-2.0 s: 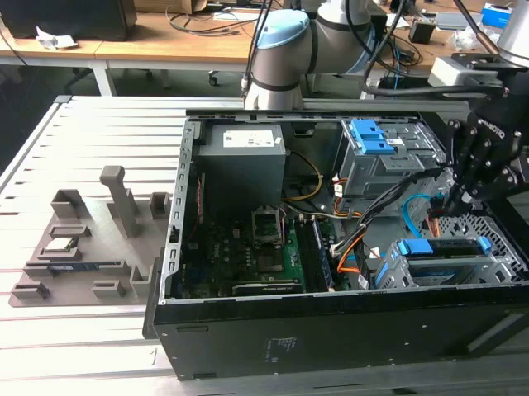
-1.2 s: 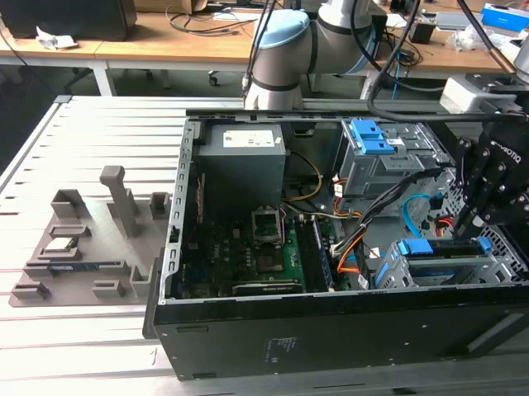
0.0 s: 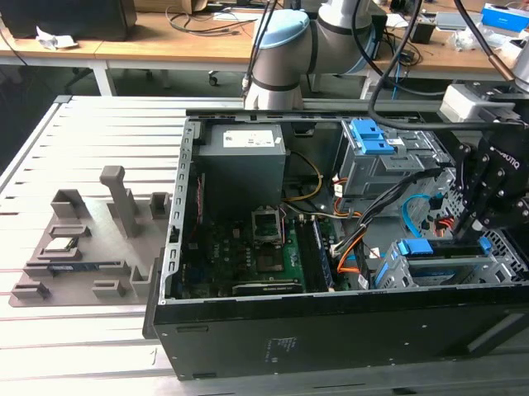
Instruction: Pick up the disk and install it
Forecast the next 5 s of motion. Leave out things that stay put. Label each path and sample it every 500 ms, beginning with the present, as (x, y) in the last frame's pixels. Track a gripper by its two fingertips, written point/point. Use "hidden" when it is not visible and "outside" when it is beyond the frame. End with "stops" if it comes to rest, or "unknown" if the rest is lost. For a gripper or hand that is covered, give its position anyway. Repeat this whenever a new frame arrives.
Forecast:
gripper: (464, 229)/(467, 233) (464, 229)/(466, 233) (464, 230)/(467, 234) (464, 231)/(467, 235) (463, 234)/(466, 238) (462, 233)/(466, 238) (465, 227)/(471, 235) (474, 221)/(475, 221) (483, 209)/(483, 209) stops

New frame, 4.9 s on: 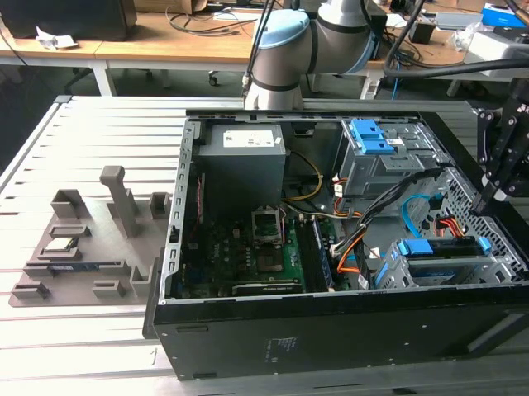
blue SATA cable: (417, 210) (417, 210) (417, 210) (417, 210) (417, 210) (417, 210) (416, 211) (416, 212) (419, 215) (421, 217) (424, 219)
gripper: (484, 207)/(484, 208) (482, 205)/(485, 210) (478, 200)/(490, 215) (459, 190)/(470, 204) (438, 191)/(449, 205) (429, 196)/(440, 210) (429, 196)/(440, 210) (434, 203)/(436, 206) (439, 217)/(442, 220) (445, 222)/(448, 225) (444, 227)/(447, 230)

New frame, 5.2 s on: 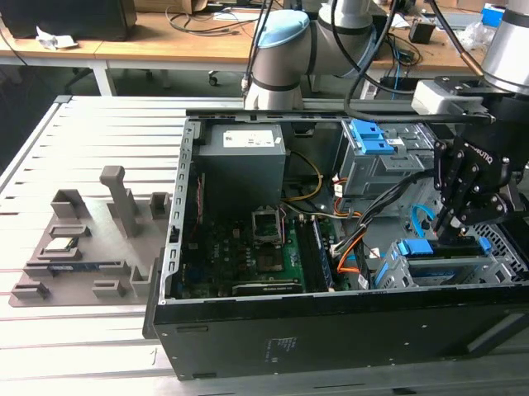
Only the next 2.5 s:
gripper: (445, 228)/(447, 232) (448, 230)/(451, 234) (449, 234)/(452, 237) (449, 235)/(452, 239) (449, 231)/(455, 238) (459, 214)/(464, 221)

